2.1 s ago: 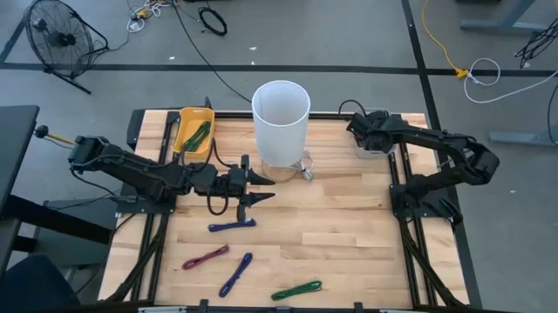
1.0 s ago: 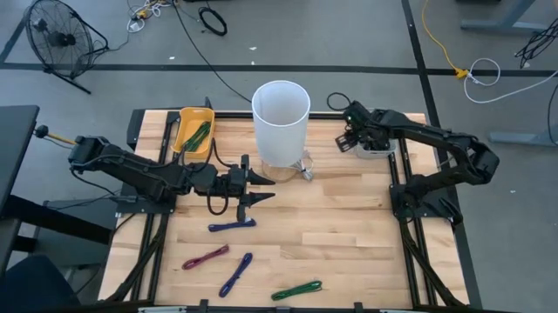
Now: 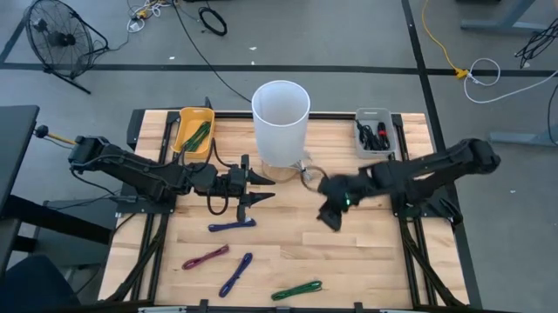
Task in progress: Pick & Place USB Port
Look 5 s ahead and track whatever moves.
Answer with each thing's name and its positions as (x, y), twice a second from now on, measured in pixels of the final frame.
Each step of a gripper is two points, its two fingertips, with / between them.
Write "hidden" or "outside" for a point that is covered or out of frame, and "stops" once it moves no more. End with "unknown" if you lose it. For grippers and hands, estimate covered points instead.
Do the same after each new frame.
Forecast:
green bundled cable: (296, 290) (296, 290) (296, 290) (297, 290) (295, 281) (292, 266) (303, 213) (293, 194) (274, 189) (268, 189) (267, 189)
robot's right gripper: (317, 216)/(320, 210) (310, 277)/(309, 268) (308, 289)/(308, 280) (310, 298)/(310, 289) (313, 288)/(313, 284) (311, 276)/(311, 276) (314, 220)/(314, 219) (304, 205)/(304, 205) (280, 200)/(280, 200) (276, 200)/(276, 200) (275, 204)/(279, 194)

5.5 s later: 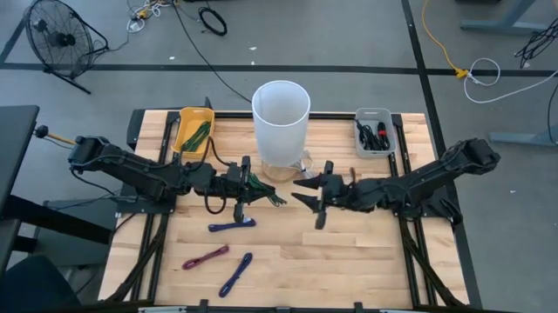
green bundled cable: (266, 189) (248, 174) (229, 158) (205, 142) (194, 136) stops
robot's left gripper: (275, 190)/(275, 191) (274, 188)/(274, 189) (234, 148)/(234, 149) (187, 116)/(187, 116) (191, 120)/(192, 121) (193, 130)/(193, 131) (191, 128)/(198, 131) (201, 132)/(208, 137) (219, 182)/(221, 190) (225, 219)/(225, 228) (224, 222)/(224, 231)

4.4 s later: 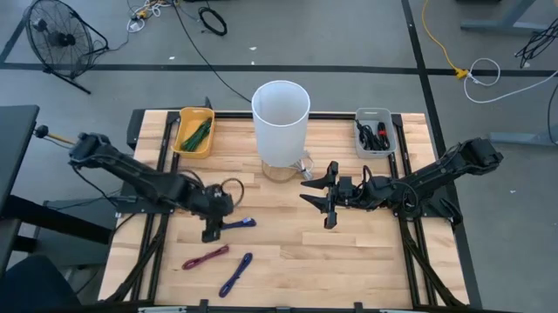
blue bundled cable: (232, 225) (232, 225) (232, 225) (218, 193) (204, 161) (194, 140) (191, 135) (188, 130) (187, 128) (189, 132) (190, 135)
robot's left gripper: (226, 216)/(226, 225) (224, 222)/(225, 231) (226, 224)/(227, 231) (226, 223)/(226, 223) (219, 190)/(219, 190) (180, 141)/(180, 141) (173, 136)/(173, 137) (185, 129)/(185, 129) stops

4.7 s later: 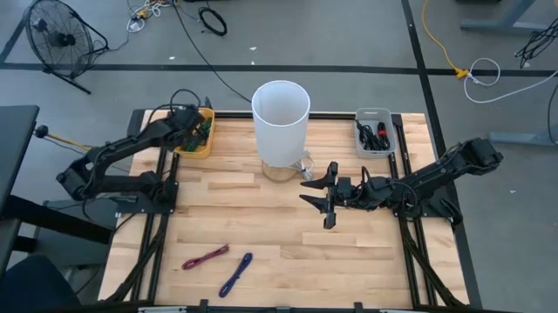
maroon bundled cable: (206, 257) (206, 257) (206, 257) (206, 257) (206, 257) (206, 257) (208, 255) (213, 252) (217, 236) (219, 183) (197, 137)
robot's left gripper: (184, 131)/(184, 131) (181, 130)/(187, 131) (198, 141)/(204, 145) (203, 186)/(206, 190) (205, 221)/(207, 227) (202, 250)/(204, 257) (202, 254)/(205, 261) (203, 258)/(204, 259) (217, 236)/(218, 237) (218, 187)/(219, 188) (201, 147)/(201, 147)

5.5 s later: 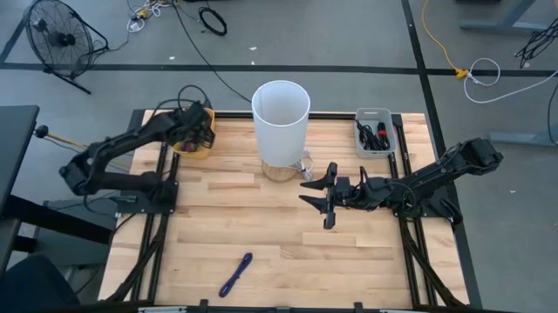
indigo bundled cable: (235, 275) (235, 275) (235, 275) (235, 275) (235, 275) (235, 275) (235, 275) (235, 275) (236, 277) (239, 256) (236, 215)
robot's left gripper: (194, 134)/(195, 134) (193, 128)/(194, 128) (191, 127)/(196, 129) (207, 136)/(212, 139) (222, 179)/(226, 184) (227, 235)/(231, 241) (232, 268)/(236, 274) (234, 273)/(238, 278) (231, 276)/(231, 277) (237, 257)/(237, 257) (236, 210)/(236, 210)

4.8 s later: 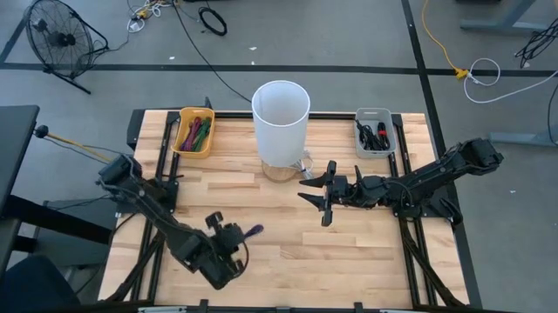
indigo bundled cable: (241, 241) (228, 177) (197, 144) (187, 128) (188, 129) (192, 133) stops
robot's left gripper: (242, 236)/(242, 236) (229, 176)/(229, 176) (201, 150)/(201, 150) (192, 128)/(192, 128) (188, 125)/(188, 125) (186, 127)/(188, 128) (191, 128)/(197, 131) (209, 128)/(213, 134) (219, 171)/(218, 179) (219, 178)/(218, 186) (217, 173)/(218, 181)
robot's right gripper: (298, 194)/(299, 183) (297, 194)/(299, 184) (297, 194)/(299, 184) (297, 194)/(299, 184) (297, 191)/(299, 180) (297, 190)/(299, 180) (297, 190)/(299, 180) (297, 190)/(299, 180) (300, 184)/(303, 173) (333, 166)/(336, 160) (357, 155)/(358, 153)

